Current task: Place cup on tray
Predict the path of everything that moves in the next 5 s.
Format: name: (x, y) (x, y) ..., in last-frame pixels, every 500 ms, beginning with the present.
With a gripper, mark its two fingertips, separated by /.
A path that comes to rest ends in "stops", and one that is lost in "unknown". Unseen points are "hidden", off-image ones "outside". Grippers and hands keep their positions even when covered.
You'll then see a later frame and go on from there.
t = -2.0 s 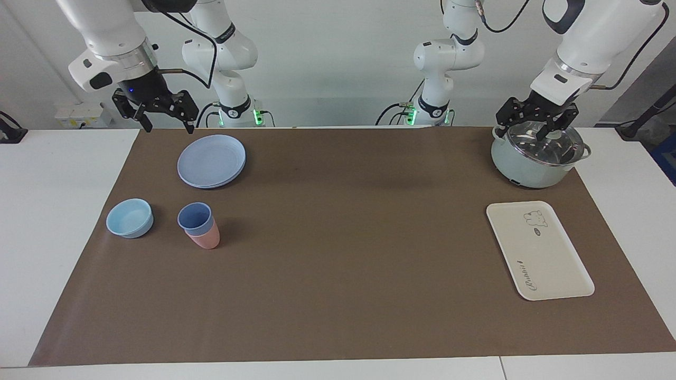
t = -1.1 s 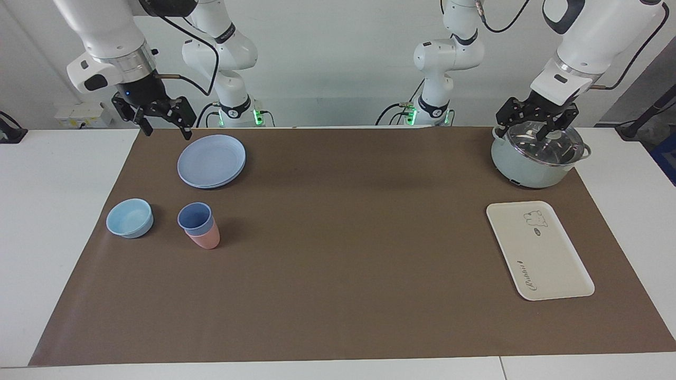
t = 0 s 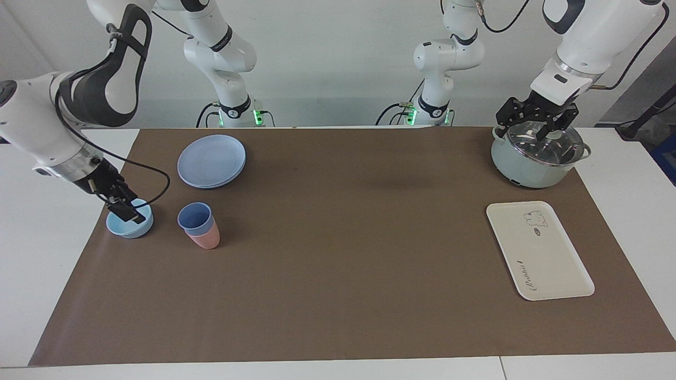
blue cup: (199, 224) (199, 224) (199, 224) (199, 223) (204, 222) (219, 213) (259, 185) (307, 163) (336, 153) (352, 147) (352, 146)
pink cup: (202, 230) (202, 230) (202, 230) (203, 230) (207, 229) (220, 221) (259, 194) (305, 173) (333, 164) (348, 159) (348, 158)
robot's left gripper: (502, 134)/(538, 137) (502, 134)/(538, 137) (502, 134)/(538, 137) (502, 134)/(538, 137) (502, 134)/(538, 137) (502, 134)/(538, 137) (502, 134)/(538, 137) (502, 134)/(538, 137) (502, 134)/(538, 137) (499, 136)/(534, 137) (421, 140)/(450, 134)
robot's right gripper: (135, 200)/(143, 221) (165, 225)/(165, 248) (180, 233)/(179, 257) (196, 223)/(198, 247) (208, 224)/(208, 248) (222, 217)/(224, 238) (265, 187)/(270, 208) (303, 167)/(310, 188) (339, 158)/(343, 180) (346, 154)/(349, 176) (346, 154)/(348, 175)

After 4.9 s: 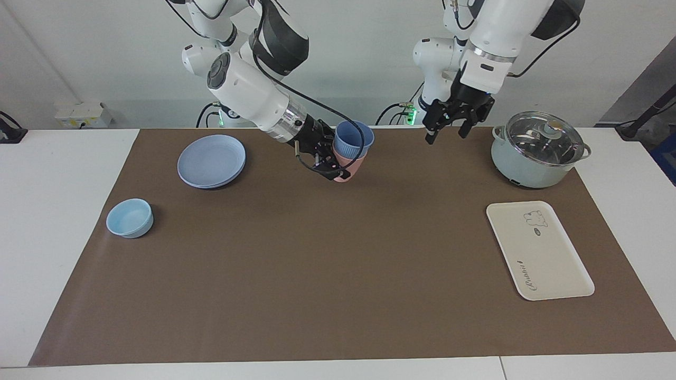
blue cup: (352, 146) (352, 146) (348, 148) (348, 148) (350, 141) (392, 147) (467, 175) (531, 217) (534, 222) stops
pink cup: (348, 158) (347, 159) (343, 161) (343, 162) (339, 166) (312, 173) (267, 185) (219, 202) (198, 221) (196, 230) (198, 232)
robot's left gripper: (431, 141)/(461, 135) (378, 135)/(402, 132) (365, 142)/(382, 142) (363, 142)/(371, 142) (366, 139)/(367, 139) (396, 124)/(397, 124) (488, 165)/(489, 164) (553, 213)/(554, 213) (551, 220)/(554, 220) (545, 210)/(571, 213) (515, 170)/(551, 174)
robot's right gripper: (346, 154)/(348, 175) (345, 154)/(348, 176) (343, 156)/(345, 178) (342, 156)/(344, 179) (338, 159)/(340, 181) (325, 166)/(324, 189) (270, 180)/(263, 205) (228, 196)/(222, 221) (209, 218)/(203, 239) (206, 227)/(200, 248) (210, 228)/(204, 249)

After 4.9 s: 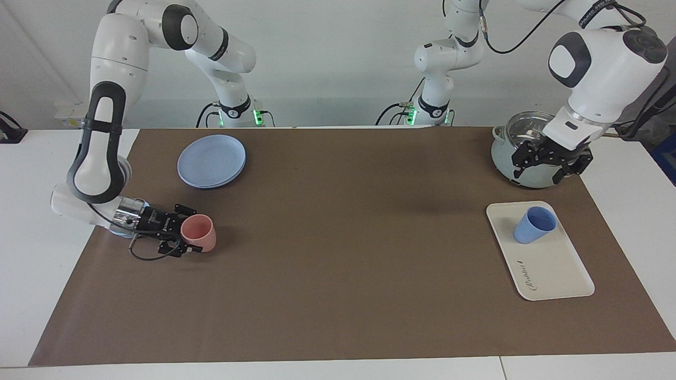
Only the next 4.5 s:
robot's left gripper: (519, 175)/(555, 180) (490, 145)/(526, 148) (490, 147)/(526, 150) (494, 135)/(530, 138) (494, 132)/(530, 135) (495, 127)/(531, 130) stops
robot's right gripper: (210, 228)/(204, 250) (206, 225)/(199, 250) (186, 221)/(177, 246) (159, 197)/(158, 218) (181, 166)/(204, 177) (191, 158)/(225, 163) (164, 146)/(203, 148) (162, 137)/(201, 140) (165, 136)/(203, 139) unknown

